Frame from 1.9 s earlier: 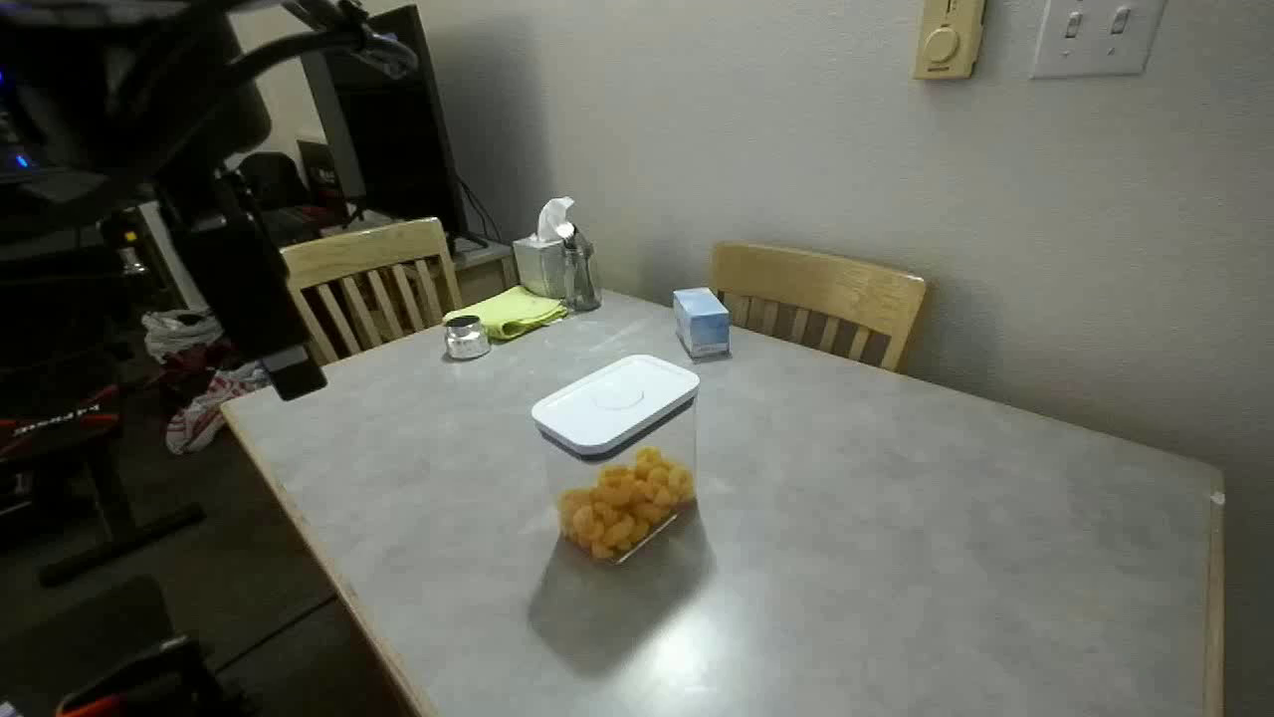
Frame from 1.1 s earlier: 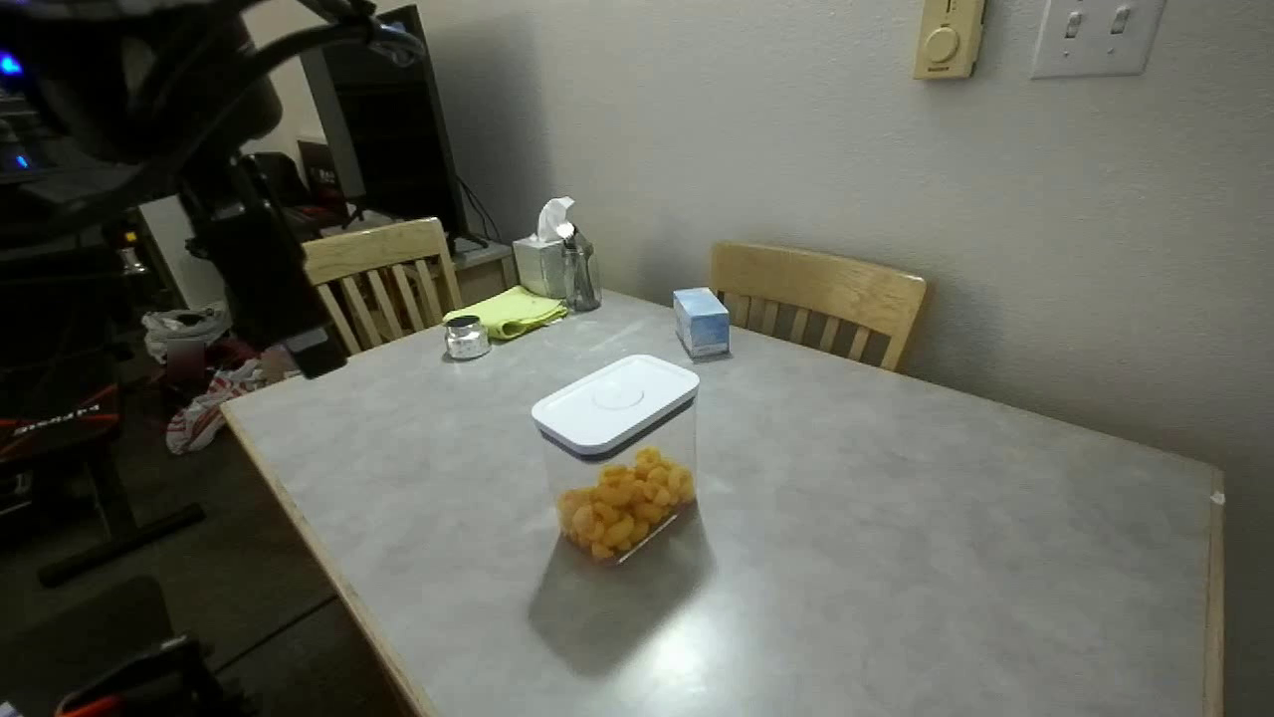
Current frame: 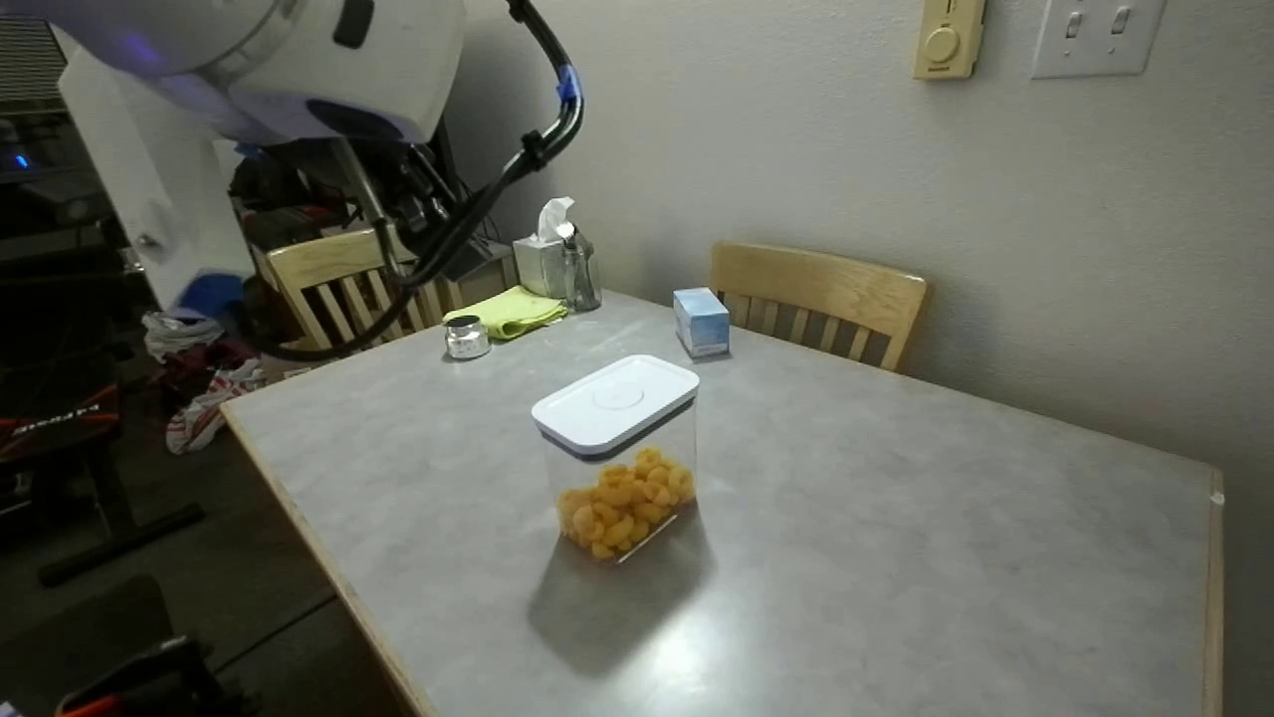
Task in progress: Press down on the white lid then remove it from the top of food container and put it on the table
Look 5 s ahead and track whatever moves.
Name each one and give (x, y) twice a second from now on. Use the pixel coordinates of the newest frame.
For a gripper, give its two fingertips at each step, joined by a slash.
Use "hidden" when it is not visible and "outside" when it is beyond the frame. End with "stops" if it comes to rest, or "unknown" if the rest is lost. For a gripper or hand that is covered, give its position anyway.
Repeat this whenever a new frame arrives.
gripper: (477, 258)/(424, 171) (488, 248)/(438, 160) (533, 220)/(484, 142) (511, 257)/(448, 179) (513, 249)/(446, 171) (488, 313)/(423, 234) (582, 339)/(507, 281) (613, 336)/(541, 278) (599, 348)/(539, 297) (625, 380)/(582, 354) (629, 367)/(622, 364)

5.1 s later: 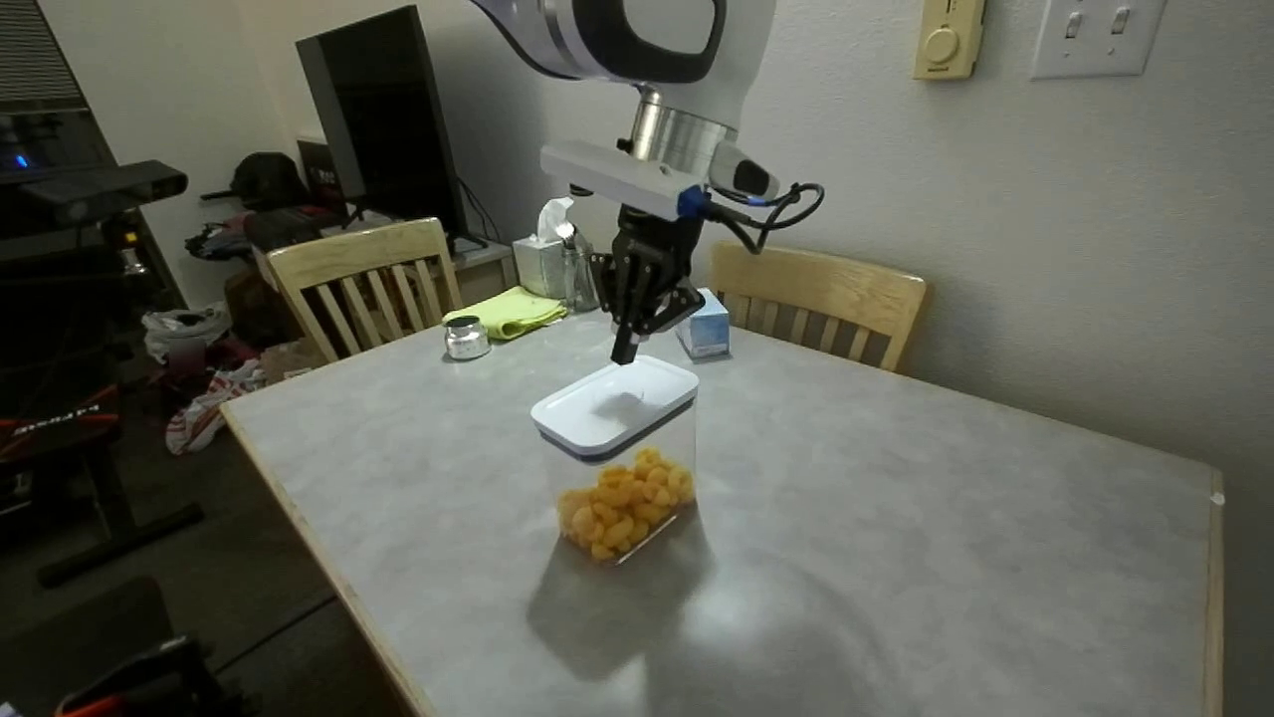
gripper: (624, 364)/(623, 363) (610, 381)/(609, 381) (621, 391)/(621, 391) (610, 392)/(609, 392) (607, 394)/(607, 393) (625, 385)/(625, 385) (628, 400)/(610, 380) (633, 411)/(590, 365) (628, 411)/(579, 364) (614, 423)/(570, 383) (601, 421)/(576, 400)

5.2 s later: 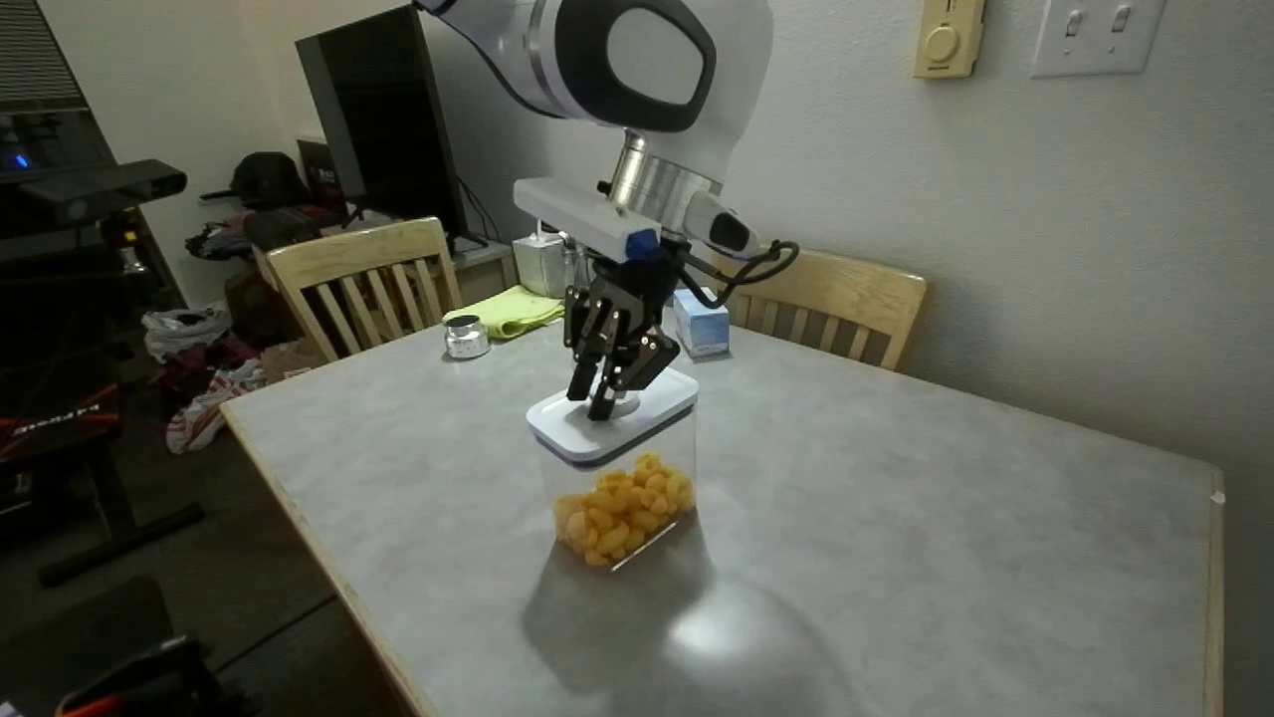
white lid: (613, 412) (613, 412) (613, 412) (613, 412) (613, 412) (612, 411) (611, 410) (641, 378) (669, 339) (657, 294) (635, 296)
gripper: (599, 421)/(578, 403) (604, 422)/(570, 393) (613, 421)/(567, 383) (612, 416)/(577, 386) (618, 409)/(581, 379) (613, 413)/(583, 388) (613, 411)/(585, 388) (635, 405)/(604, 385) (680, 336)/(642, 324) (665, 289)/(628, 281) (647, 292)/(614, 285)

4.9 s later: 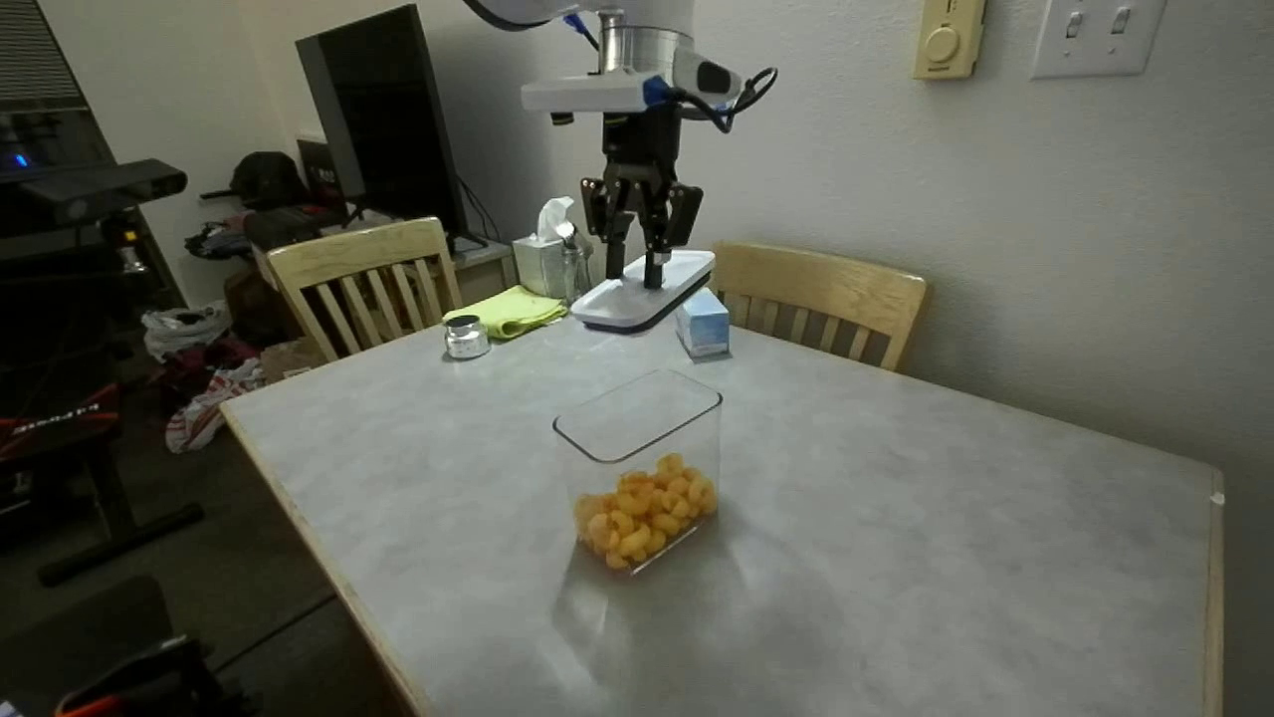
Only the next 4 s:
white lid: (643, 291) (611, 313) (583, 351) (569, 385) (562, 420) (551, 436) stops
gripper: (653, 288)/(618, 280) (618, 311)/(588, 299) (588, 352)/(562, 340) (569, 385)/(548, 372) (559, 423)/(541, 407) (548, 438)/(528, 418) (547, 410)/(515, 380) (539, 370)/(504, 342) (535, 347)/(496, 321)

